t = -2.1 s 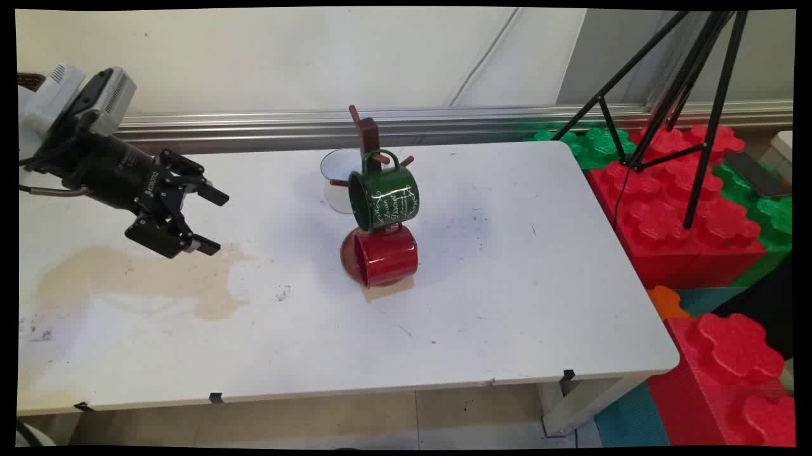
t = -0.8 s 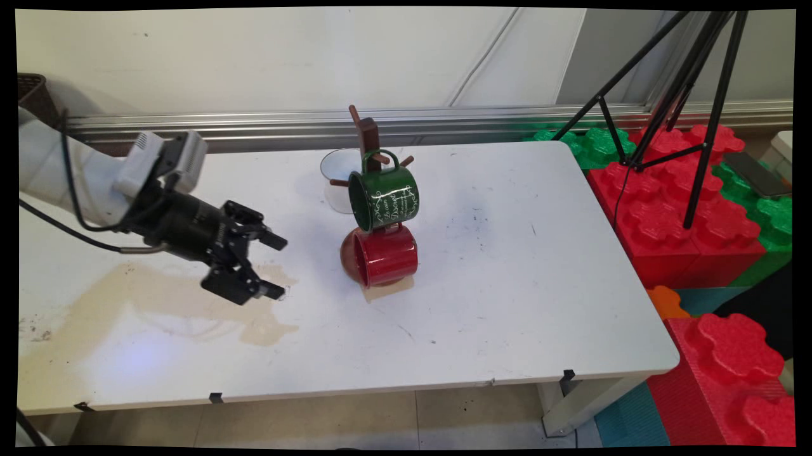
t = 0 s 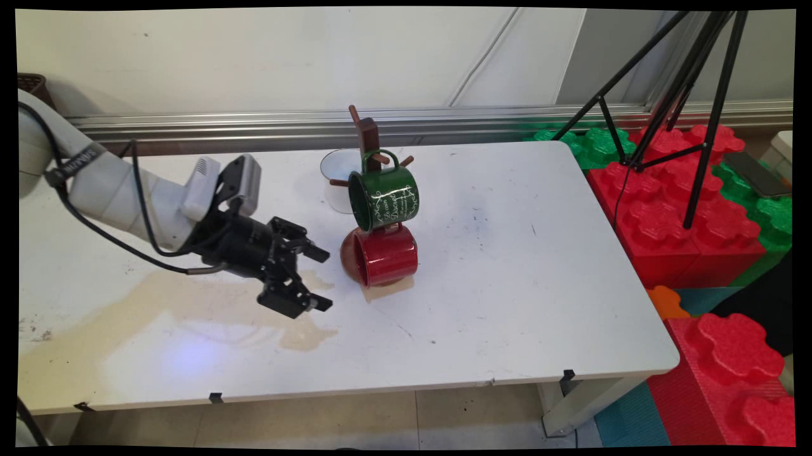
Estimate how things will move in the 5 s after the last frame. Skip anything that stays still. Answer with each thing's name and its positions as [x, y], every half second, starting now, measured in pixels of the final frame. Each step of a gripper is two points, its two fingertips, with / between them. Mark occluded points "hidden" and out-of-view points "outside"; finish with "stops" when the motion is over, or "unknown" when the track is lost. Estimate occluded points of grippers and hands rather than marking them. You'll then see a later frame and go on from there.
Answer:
black two-finger gripper: [327, 257]/[330, 305] [346, 259]/[352, 307] [358, 260]/[365, 307] [367, 260]/[375, 307] [377, 260]/[386, 307] [380, 257]/[389, 303] [382, 255]/[392, 300] [383, 254]/[393, 298] [384, 253]/[395, 296] [387, 257]/[395, 292] [389, 265]/[394, 285]

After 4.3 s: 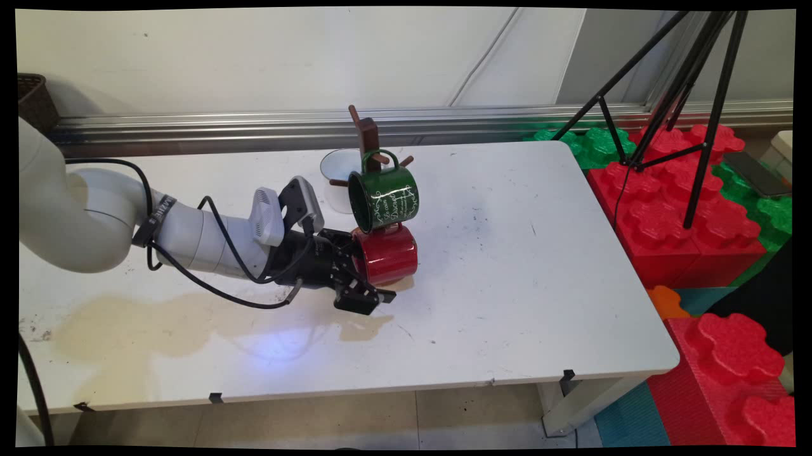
red mug: [387, 255] [388, 254] [389, 252] [390, 251] [391, 250] [392, 252] [417, 253] [397, 258] [376, 263] [357, 268] [345, 271]
black two-finger gripper: [386, 253]/[396, 295] [388, 261]/[395, 288] [390, 269]/[394, 281] [390, 272]/[392, 278] [390, 271]/[391, 277] [389, 275]/[389, 282] [414, 281]/[414, 288] [391, 286]/[391, 292] [369, 290]/[368, 297] [349, 294]/[348, 301] [336, 298]/[335, 304]

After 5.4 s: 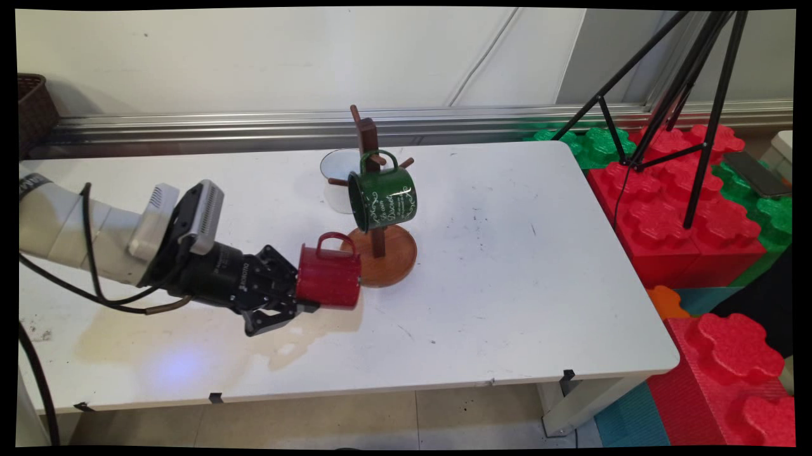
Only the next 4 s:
red mug: [329, 275] [305, 275] [279, 271] [253, 267] [227, 263] stops
black two-finger gripper: [320, 300]/[318, 307] [295, 300]/[292, 307] [267, 294]/[264, 301] [239, 288]/[236, 295] [211, 284]/[209, 290] stops

